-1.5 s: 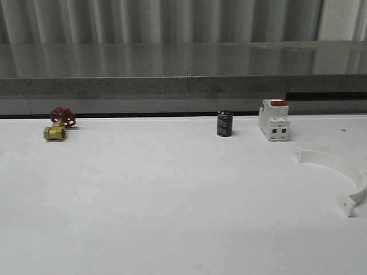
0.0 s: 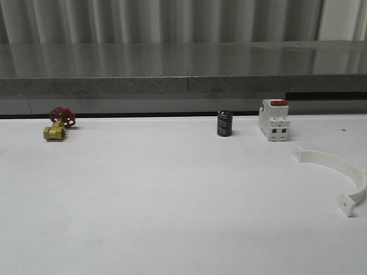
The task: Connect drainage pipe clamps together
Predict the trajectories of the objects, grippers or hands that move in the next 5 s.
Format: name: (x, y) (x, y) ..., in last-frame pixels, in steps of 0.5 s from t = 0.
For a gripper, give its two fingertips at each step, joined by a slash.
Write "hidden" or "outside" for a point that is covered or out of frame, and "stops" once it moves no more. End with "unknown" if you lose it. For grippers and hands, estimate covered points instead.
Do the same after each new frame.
white half-ring pipe clamp: hidden hidden hidden hidden hidden hidden hidden (25, 123) (96, 140) (133, 155) (136, 167)
robot's left gripper: outside outside outside outside outside outside outside outside (76, 146)/(87, 145) (112, 166)/(121, 165) (111, 180)/(121, 179)

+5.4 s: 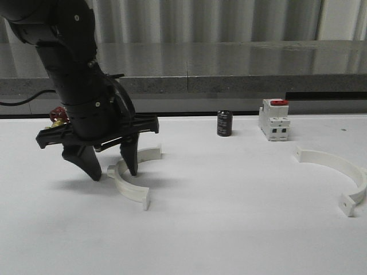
robot's left gripper: (103, 182)/(130, 179) (90, 140)/(132, 139) (16, 44)/(65, 45) outside outside outside outside stops
robot's right gripper: outside outside outside outside outside outside outside outside outside outside (363, 154)/outside

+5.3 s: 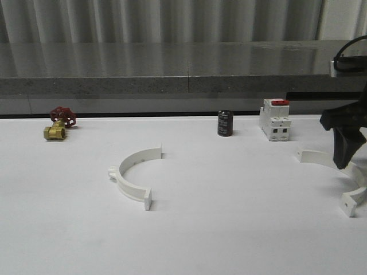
white half-ring pipe clamp: (335, 180) (335, 180) (334, 182) (294, 146) (221, 148) (189, 168) (181, 175) stops
robot's right gripper: (348, 169)/outside (350, 180)/outside (358, 180)/outside (309, 140)/(324, 141) (234, 155)/(248, 157) (199, 169)/(212, 171) (194, 174)/(207, 177) (187, 171)/(209, 175) (179, 141)/(209, 146) (311, 41)/(350, 44) outside

